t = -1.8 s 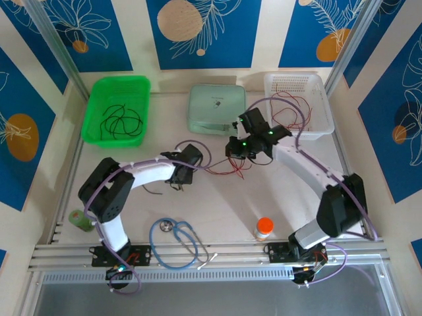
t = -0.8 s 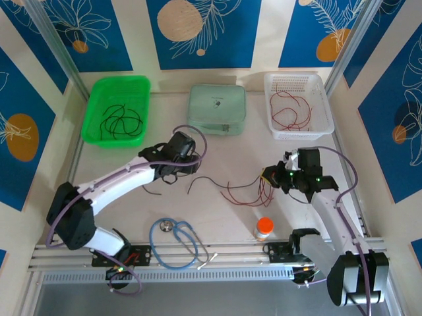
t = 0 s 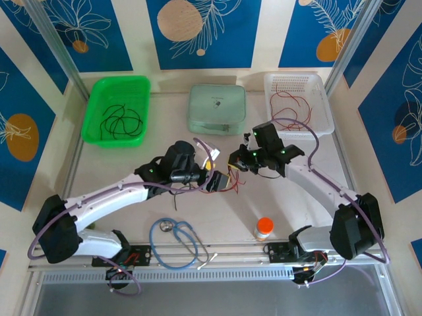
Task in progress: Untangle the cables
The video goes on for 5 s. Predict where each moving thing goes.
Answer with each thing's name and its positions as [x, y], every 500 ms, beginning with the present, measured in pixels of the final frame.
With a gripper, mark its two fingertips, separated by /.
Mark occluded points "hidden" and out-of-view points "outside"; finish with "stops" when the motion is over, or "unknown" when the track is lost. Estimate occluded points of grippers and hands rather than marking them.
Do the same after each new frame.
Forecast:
red cable: [232, 180] [231, 175] [225, 181] [219, 188] [218, 191] [227, 189] [236, 187] [237, 186] [237, 186] [246, 176] [256, 165]
red cable: [222, 183] [222, 180] [215, 185] [209, 189] [207, 191] [210, 188] [214, 185] [215, 184] [215, 184] [219, 183] [221, 178]
black cable: [204, 186] [204, 185] [198, 189] [192, 193] [190, 194] [194, 191] [199, 187] stops
robot's left gripper: [215, 166]/[229, 178] [224, 171]/[234, 179] [223, 171]/[223, 171] [210, 186]/[211, 186] [236, 190]/[240, 193] [236, 187]/[250, 195] [217, 169]/[232, 176] [206, 181]/[217, 184] [208, 182]/[217, 185] [205, 182]/[211, 185] [204, 182]/[208, 184]
robot's right gripper: [229, 163]/[229, 163] [225, 157]/[225, 157] [229, 155]/[234, 159] [222, 163]/[230, 170] [246, 163]/[254, 169] [261, 169]/[270, 174] [246, 177]/[254, 178] [250, 183]/[257, 184] [257, 187]/[260, 188] [265, 177]/[265, 177] [284, 151]/[285, 151]

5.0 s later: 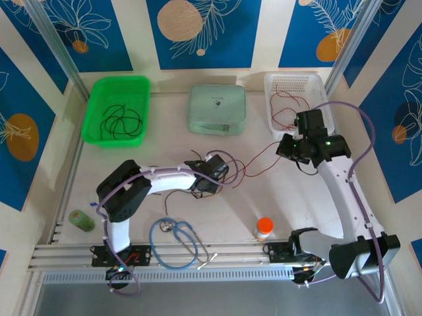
red cable: [256, 165] [278, 122] [292, 102] [299, 101] [294, 105] [290, 109] stops
robot's left gripper: [204, 182]/[208, 184] [203, 182]/[208, 184] [197, 181]/[202, 183] [186, 165]/[194, 168] [177, 159]/[188, 162] [167, 161]/[182, 164] [152, 163]/[170, 164] [149, 168]/[165, 167] [160, 171]/[172, 169] [183, 159]/[194, 162] [192, 157]/[202, 159]
robot's right gripper: [285, 150]/[285, 150] [304, 117]/[304, 118] [321, 91]/[321, 91] [330, 82]/[331, 82] [317, 100]/[317, 101] [298, 122]/[304, 124] [295, 110]/[313, 116] [284, 105]/[305, 111] [266, 125]/[287, 128] [268, 127]/[290, 130] [274, 130]/[296, 134]

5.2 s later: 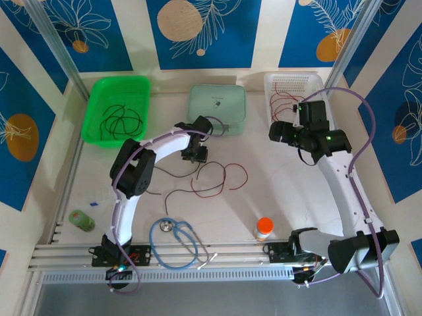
black cable: [170, 172] [169, 171] [163, 163] [165, 132] [131, 109] [128, 112] [125, 115] [124, 118] stops
robot's left gripper: [192, 159]/[202, 161] [199, 160]/[200, 160] [191, 147]/[191, 147] [180, 103]/[181, 103] [142, 68]/[143, 68] [124, 60]/[124, 60] [133, 89]/[134, 89] [125, 112]/[134, 110] [122, 114]/[143, 108] [117, 94]/[140, 86] [132, 134]/[155, 130]
robot's right gripper: [276, 132]/[298, 136] [277, 132]/[299, 136] [262, 146]/[282, 149] [247, 155]/[267, 156] [248, 158]/[268, 159] [244, 165]/[263, 166] [243, 169]/[262, 170] [242, 170]/[261, 171] [234, 181]/[254, 181] [226, 191]/[244, 190] [217, 190]/[229, 191]

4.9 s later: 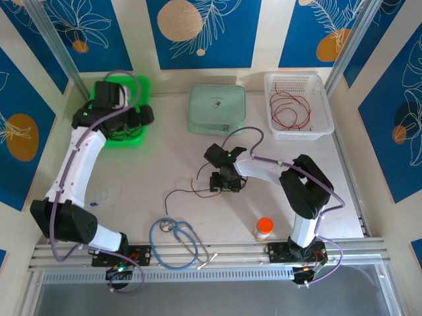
red cable: [220, 180] [220, 180] [220, 180] [234, 166] [237, 167] [241, 164] [244, 160] [253, 154] [272, 145] [286, 133] [292, 117]
black cable: [198, 184] [198, 184] [199, 184] [217, 167] [220, 168] [220, 169] [221, 170] [209, 165] [179, 151] [158, 141] [153, 138]
robot's left gripper: [125, 122]/[149, 116] [156, 171]/[176, 173] [175, 182]/[191, 187] [198, 182]/[208, 189] [206, 164]/[217, 178] [214, 169]/[222, 184] [221, 178]/[221, 179] [196, 161]/[196, 161] [181, 146]/[181, 146] [147, 124]/[148, 124] [148, 124]/[148, 124]
robot's right gripper: [217, 190]/[230, 190] [219, 192]/[225, 192] [228, 185]/[228, 185] [244, 170]/[244, 170] [249, 169]/[249, 169] [250, 165]/[250, 165] [252, 162]/[252, 162] [271, 159]/[271, 159] [286, 157]/[287, 157] [303, 125]/[303, 125] [311, 105]/[311, 105]

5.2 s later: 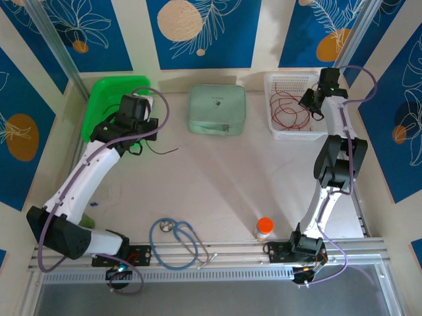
black cable: [151, 136] [150, 138] [142, 126] [126, 119] [119, 120] stops
robot's left gripper: [148, 125]/[149, 125] [147, 126]/[147, 126] [138, 113]/[138, 113] [117, 103]/[117, 103] [102, 110]/[102, 109] [114, 123]/[115, 123] [110, 124]/[131, 118] [106, 102]/[130, 96] [104, 153]/[128, 147] [113, 159]/[136, 155] [120, 151]/[143, 150]
robot's right gripper: [308, 106]/[309, 106] [299, 107]/[307, 111] [297, 104]/[311, 110] [280, 125]/[296, 130] [267, 136]/[284, 139] [264, 137]/[280, 138] [263, 135]/[280, 135] [264, 134]/[281, 135] [273, 148]/[290, 149] [274, 152]/[290, 153] [276, 162]/[292, 164]

